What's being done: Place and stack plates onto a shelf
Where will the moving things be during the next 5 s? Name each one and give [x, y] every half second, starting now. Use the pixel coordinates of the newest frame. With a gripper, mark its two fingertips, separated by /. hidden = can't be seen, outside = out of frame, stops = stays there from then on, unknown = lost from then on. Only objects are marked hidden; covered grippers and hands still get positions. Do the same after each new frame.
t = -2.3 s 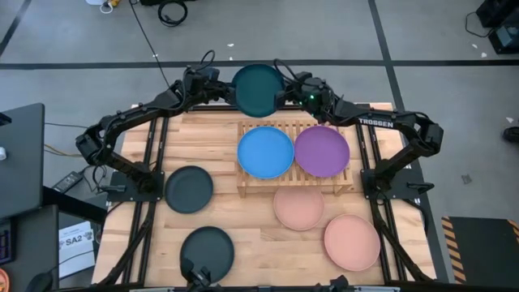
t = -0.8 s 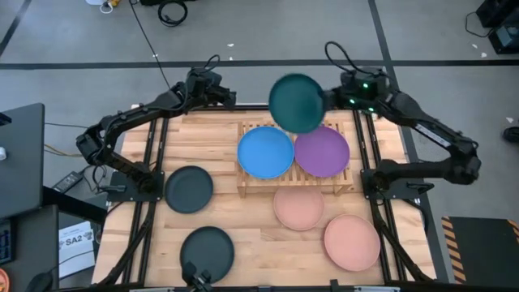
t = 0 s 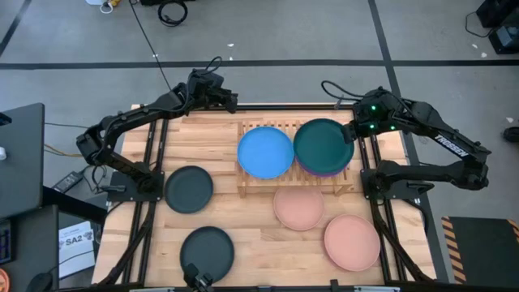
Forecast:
robot's left gripper: [232, 92]/[238, 95] [232, 92]/[238, 95] [232, 92]/[238, 95] [232, 92]/[238, 95] [232, 92]/[238, 95] [231, 95]/[236, 99] [222, 116]/[226, 123] [205, 153]/[207, 161] [197, 187]/[199, 196] [189, 208]/[191, 216] [191, 206]/[193, 214]
robot's right gripper: [341, 132]/[341, 132] [340, 132]/[341, 132] [339, 132]/[340, 132] [339, 133]/[341, 131] [337, 133]/[343, 131] [338, 134]/[343, 131] [339, 141]/[344, 138] [336, 152]/[341, 148] [332, 171]/[336, 166] [329, 195]/[332, 189] [318, 219]/[320, 211]

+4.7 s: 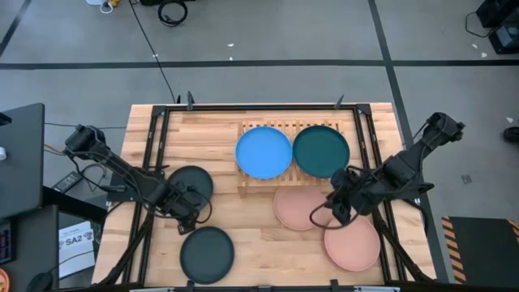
dark gray plate: [189, 190] [189, 190] [189, 190] [188, 188] [188, 187] [193, 189] [199, 194] [213, 205] [232, 219] [245, 221] [246, 190]
robot's left gripper: [191, 208]/[193, 216] [191, 206]/[193, 213] [193, 206]/[195, 214] [193, 206]/[195, 213] [194, 208]/[194, 210] [196, 209]/[196, 210] [197, 212]/[197, 212] [197, 226]/[197, 226] [213, 243]/[213, 243] [221, 243]/[221, 243] [225, 212]/[225, 212]
robot's right gripper: [324, 206]/[327, 199] [314, 223]/[317, 216] [309, 229]/[311, 221] [307, 230]/[309, 222] [306, 229]/[309, 221] [305, 230]/[307, 222] [301, 226]/[303, 218] [296, 224]/[297, 216] [295, 225]/[296, 217] [294, 225]/[296, 216] [288, 220]/[290, 212]

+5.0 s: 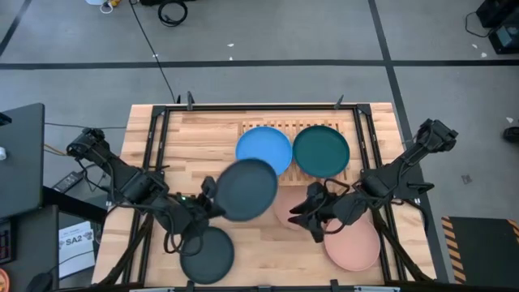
dark gray plate: [246, 190] [234, 152] [233, 133] [240, 128] [245, 132] [247, 134] [247, 134] [247, 135] [251, 131] [269, 117] [296, 131]
robot's left gripper: [225, 212]/[225, 212] [221, 179]/[221, 179] [225, 158]/[225, 158] [232, 153]/[232, 153] [236, 157]/[235, 157] [236, 156]/[235, 157] [236, 156]/[236, 157] [237, 157]/[237, 158] [241, 158]/[239, 164] [247, 158]/[245, 166] [248, 165]/[247, 172]
robot's right gripper: [288, 220]/[290, 212] [293, 162]/[297, 158] [279, 136]/[283, 132] [278, 130]/[283, 126] [278, 127]/[285, 123] [273, 130]/[280, 126] [271, 129]/[275, 127] [272, 125]/[273, 125] [276, 119]/[277, 119] [296, 106]/[297, 106] [319, 120]/[319, 120]

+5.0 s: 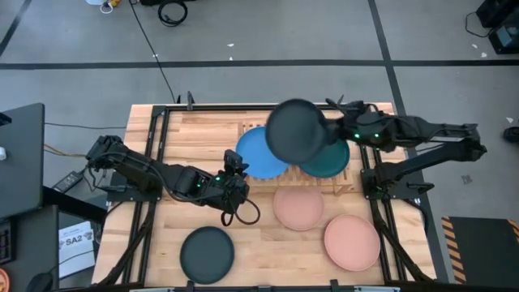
dark gray plate: [296, 131] [319, 152] stops
robot's right gripper: [319, 120]/[319, 120] [340, 141]/[340, 141] [348, 139]/[348, 139] [347, 139]/[347, 139] [346, 140]/[347, 140] [344, 140]/[345, 140] [343, 142]/[346, 141] [342, 141]/[347, 140] [342, 140]/[348, 138] [344, 133]/[350, 130] [340, 137]/[346, 133]

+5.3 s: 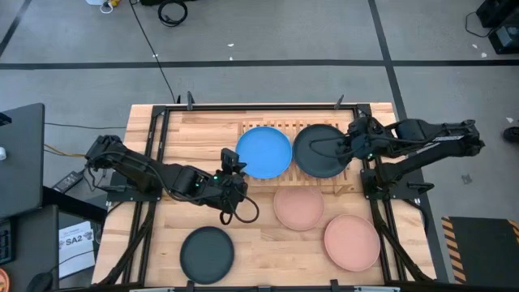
robot's left gripper: [246, 164]/[245, 172] [225, 178]/[225, 187] [212, 199]/[211, 207] [211, 203]/[210, 211] stops
robot's right gripper: [337, 143]/[343, 139] [336, 156]/[341, 151] [332, 173]/[337, 168] [321, 209]/[323, 202] [301, 242]/[302, 233] [297, 244]/[296, 236] [292, 234]/[292, 227] [297, 231]/[297, 224] [303, 231]/[304, 223] [305, 228]/[305, 224] [306, 229]/[306, 228]

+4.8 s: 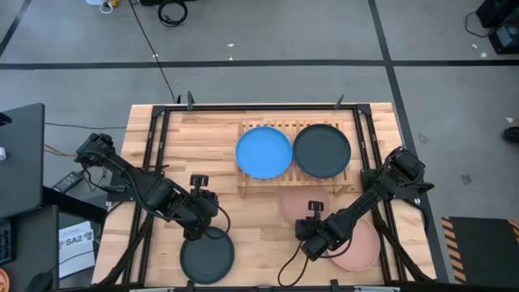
pink plate: [304, 204] [299, 212] [285, 226] [267, 238] [252, 235] [247, 230] stops
robot's left gripper: [212, 203]/[211, 211] [213, 203]/[212, 212] [214, 204]/[213, 213] [219, 217]/[222, 224] [219, 222]/[224, 227] [218, 219]/[223, 223] [216, 218]/[221, 222] stops
robot's right gripper: [305, 227]/[305, 227] [303, 236]/[303, 236] [294, 251]/[294, 251] [284, 260]/[284, 260] [274, 253]/[274, 253] [269, 245]/[269, 244] [266, 244]/[266, 244] [266, 245]/[265, 244] [265, 246]/[264, 246] [266, 247]/[262, 244] [266, 245]/[262, 240]

